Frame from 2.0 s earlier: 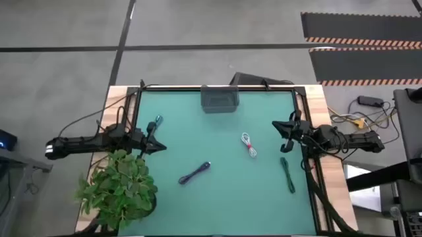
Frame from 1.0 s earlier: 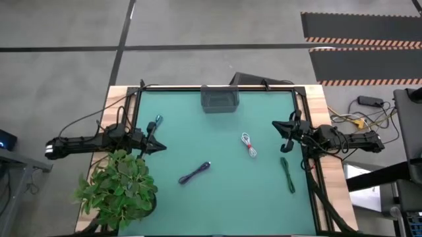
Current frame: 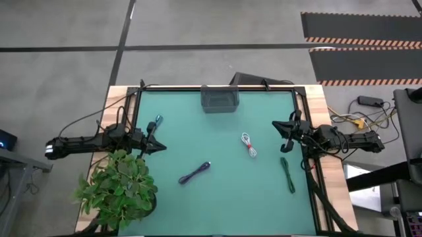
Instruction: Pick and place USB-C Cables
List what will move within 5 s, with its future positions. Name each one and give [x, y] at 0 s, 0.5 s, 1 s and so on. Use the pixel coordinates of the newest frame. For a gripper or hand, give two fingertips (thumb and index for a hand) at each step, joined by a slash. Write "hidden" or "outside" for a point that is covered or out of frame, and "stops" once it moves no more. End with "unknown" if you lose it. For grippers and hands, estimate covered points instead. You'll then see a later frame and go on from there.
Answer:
left gripper: [167, 147]/[166, 149] [167, 147]/[166, 149] [167, 147]/[166, 149] [164, 144]/[163, 145] [160, 141]/[160, 143] [164, 128]/[164, 130] [163, 122]/[163, 124] [162, 121]/[162, 123] stops
right gripper: [272, 121]/[272, 123] [272, 121]/[272, 123] [272, 121]/[272, 123] [272, 121]/[272, 123] [272, 121]/[272, 123] [273, 120]/[273, 122] [272, 118]/[271, 120] [260, 121]/[259, 123] [253, 129]/[252, 133] [256, 139]/[254, 148] [253, 140]/[249, 149]

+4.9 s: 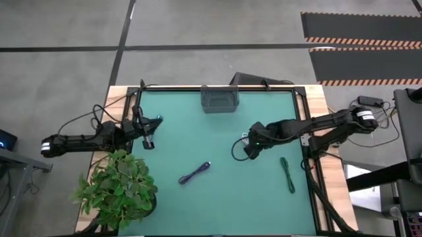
white coiled cable with red tie: [249, 145] hidden hidden hidden hidden hidden hidden [235, 100] [230, 97] [223, 94] [216, 93]
right gripper: [253, 140]/[249, 149] [252, 141]/[248, 148] [251, 143]/[247, 147] [250, 144]/[247, 146] [245, 132]/[243, 134] [241, 120]/[239, 122] [239, 108]/[238, 110] [237, 99]/[236, 102] [232, 96]/[231, 99] [225, 94]/[224, 96] [219, 92]/[218, 95]

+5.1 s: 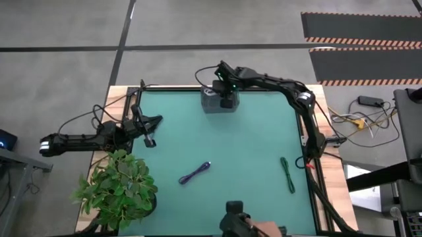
left gripper: [162, 116]/[163, 118] [160, 110]/[160, 112] [159, 109]/[160, 111] [159, 109]/[160, 111] [159, 109]/[160, 111] [159, 109]/[160, 111] [156, 104]/[158, 106] [163, 112]/[164, 114] [151, 125]/[158, 131] [148, 127]/[160, 134] [147, 127]/[160, 133]
right gripper: [218, 93]/[218, 95] [218, 94]/[218, 97] [218, 95]/[217, 98] [218, 95]/[217, 99] [218, 95]/[217, 101] [219, 94]/[217, 102] [221, 92]/[218, 100] [224, 107]/[222, 114] [230, 117]/[228, 121] stops

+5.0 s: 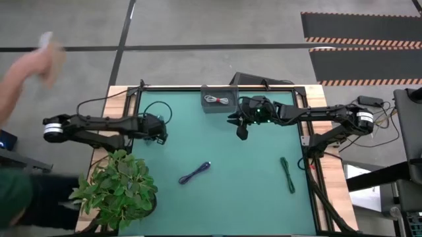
teal coiled cable: [154, 130] hidden hidden hidden hidden hidden hidden hidden hidden [182, 118] [190, 124]
left gripper: [147, 127]/[160, 133] [147, 128]/[160, 133] [147, 128]/[160, 134] [148, 128]/[160, 134] [148, 128]/[160, 134] [151, 130]/[156, 132] [152, 130]/[155, 132] [152, 130]/[155, 132] [170, 119]/[172, 121] [184, 116]/[186, 118] [194, 122]/[194, 124]
right gripper: [228, 117]/[227, 121] [229, 117]/[228, 122] [229, 117]/[228, 122] [229, 118]/[228, 122] [229, 118]/[228, 122] [229, 118]/[228, 122] [229, 118]/[228, 122] [229, 118]/[228, 122] [227, 123]/[226, 127] [222, 124]/[221, 130] [214, 121]/[213, 130]

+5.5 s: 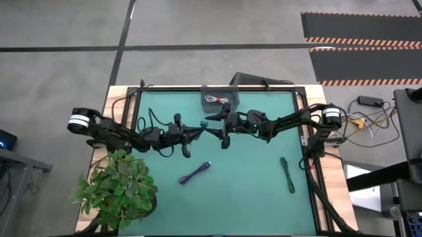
teal coiled cable: [199, 130] [199, 128] [199, 127] [210, 129] [226, 132] hidden hidden hidden hidden hidden hidden
left gripper: [203, 128]/[203, 130] [202, 126]/[202, 128] [202, 124]/[202, 127] [201, 124]/[202, 130] [199, 125]/[202, 134] [199, 124]/[202, 133] [197, 122]/[200, 132] [190, 118]/[193, 127] [182, 111]/[185, 120] [179, 107]/[184, 116] [179, 107]/[184, 116]
right gripper: [205, 118]/[204, 129] [201, 117]/[202, 128] [198, 118]/[200, 126] [207, 124]/[208, 127] [225, 132]/[225, 135] [234, 145]/[234, 147] [230, 136]/[230, 139] [224, 119]/[224, 122] [219, 106]/[219, 108] [216, 95]/[216, 98] [214, 94]/[214, 97]

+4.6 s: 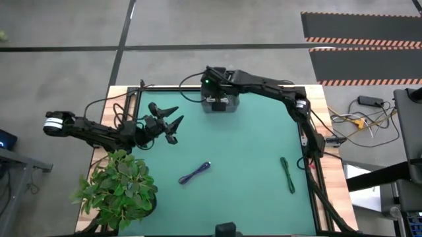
operator's hand: outside [232, 236]/[235, 232] [231, 236]/[233, 228] [231, 236]/[233, 226] [232, 236]/[234, 226] [232, 236]/[234, 225] [231, 236]/[234, 224] [230, 236]/[233, 224] [230, 236]/[233, 223] [232, 236]/[234, 223] [235, 236]/[238, 228]

